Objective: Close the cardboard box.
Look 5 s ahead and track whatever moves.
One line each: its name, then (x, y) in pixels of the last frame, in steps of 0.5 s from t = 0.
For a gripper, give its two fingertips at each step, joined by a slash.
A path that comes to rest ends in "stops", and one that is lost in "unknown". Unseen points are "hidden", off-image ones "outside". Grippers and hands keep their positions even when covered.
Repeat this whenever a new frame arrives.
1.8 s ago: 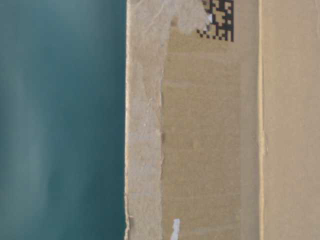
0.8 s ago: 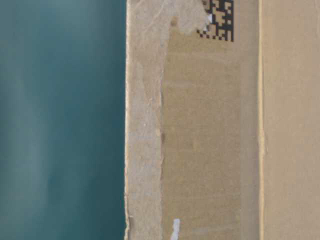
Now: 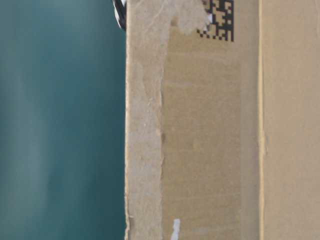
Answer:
cardboard box: (223, 120) (223, 120) (223, 120) (223, 120) (223, 120) (223, 120) (223, 120) (223, 120) (220, 120) (242, 123) (247, 124)
left gripper: outside outside outside (196, 111)/(193, 110) (198, 106)/(195, 105) (199, 103)/(196, 102) (198, 103)/(195, 102) (198, 104)/(195, 103) (199, 104)/(196, 104) (204, 106)/(200, 104) (203, 106)/(199, 104)
right gripper: (167, 65)/(173, 62) outside outside outside outside outside outside outside (153, 2)/(161, 1) (204, 36)/(212, 33) (221, 49)/(228, 46)

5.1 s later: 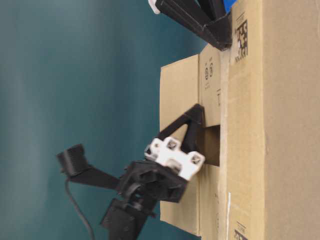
cardboard box: (247, 124) (247, 124) (247, 124) (247, 124) (246, 124) (233, 126) (252, 124) (257, 123) (259, 123) stops
left gripper: (203, 106)/(198, 104) (124, 108)/(116, 105) (148, 124)/(143, 121) (173, 139)/(171, 137) (168, 144)/(166, 142) (143, 148)/(141, 145) (183, 159)/(181, 155) (194, 166)/(191, 161) (198, 171)/(193, 165) (201, 175)/(195, 169) (178, 199)/(169, 194)
right gripper: (222, 50)/(230, 47) (222, 52)/(230, 48) (222, 52)/(230, 48) (222, 52)/(230, 49) (222, 53)/(230, 49) (222, 53)/(230, 49) (221, 53)/(229, 49) (218, 56)/(226, 53) (214, 60)/(222, 56) (211, 63)/(218, 60) (211, 64)/(218, 61)

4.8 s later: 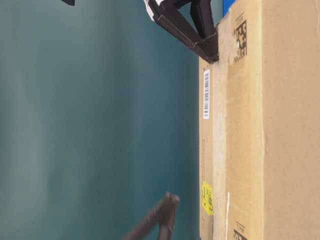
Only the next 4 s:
left gripper: (178, 199)/(169, 194) outside outside (220, 239)/(214, 236) stops

